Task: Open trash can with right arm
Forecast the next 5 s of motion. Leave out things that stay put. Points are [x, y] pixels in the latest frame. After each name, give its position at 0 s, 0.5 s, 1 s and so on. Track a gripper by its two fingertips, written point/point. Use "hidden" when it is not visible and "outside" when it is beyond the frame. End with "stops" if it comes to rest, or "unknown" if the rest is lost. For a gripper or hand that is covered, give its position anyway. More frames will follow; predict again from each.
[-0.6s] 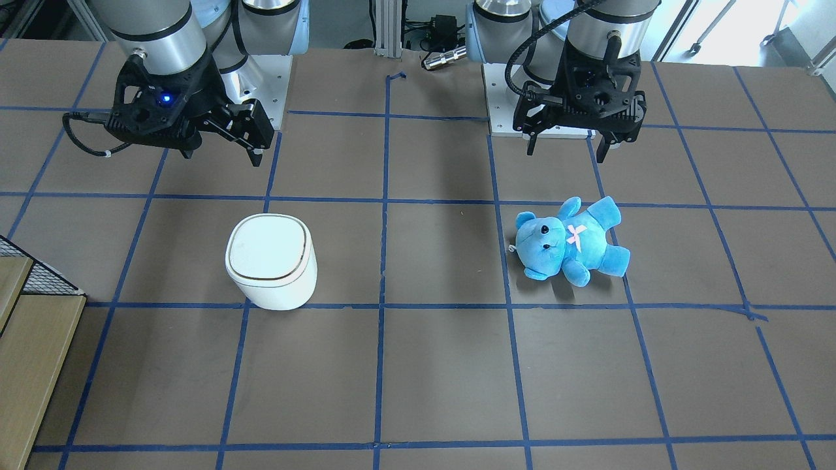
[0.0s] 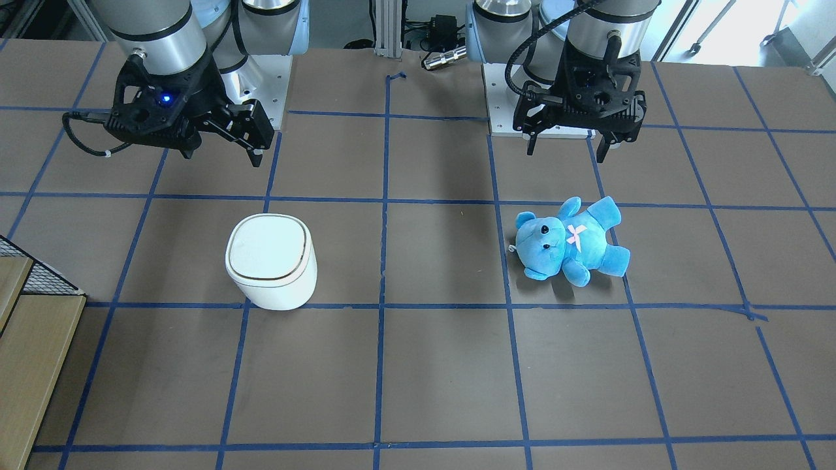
robot's right gripper: [256, 163]/[194, 154] [256, 162]/[194, 154] [256, 162]/[193, 153] [255, 162]/[193, 153] [255, 163]/[193, 154] [255, 165]/[193, 156] [255, 165]/[193, 157] [249, 167]/[197, 159] [225, 168]/[225, 168] [210, 182]/[210, 182] [218, 211]/[218, 211]

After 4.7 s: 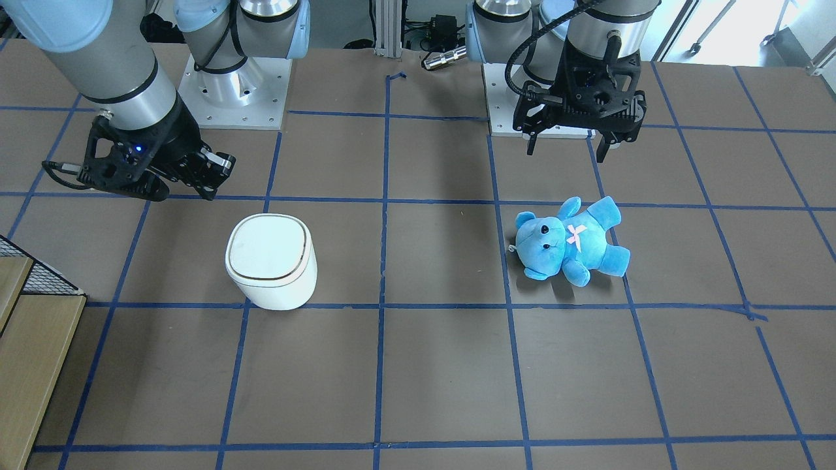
white trash can lid: [266, 245] [266, 245] [266, 245] [266, 245] [266, 245] [266, 245] [267, 245] [267, 241] [271, 237] [276, 234] [280, 232]
robot's right gripper: [211, 194]/[211, 194] [226, 222]/[225, 222] [236, 237]/[235, 237] [238, 240]/[238, 240] [239, 242]/[239, 242] [240, 245]/[240, 245] [235, 243]/[234, 243] [219, 223]/[218, 223] [228, 193]/[179, 188] [227, 162]/[164, 155] [229, 157]/[165, 150]

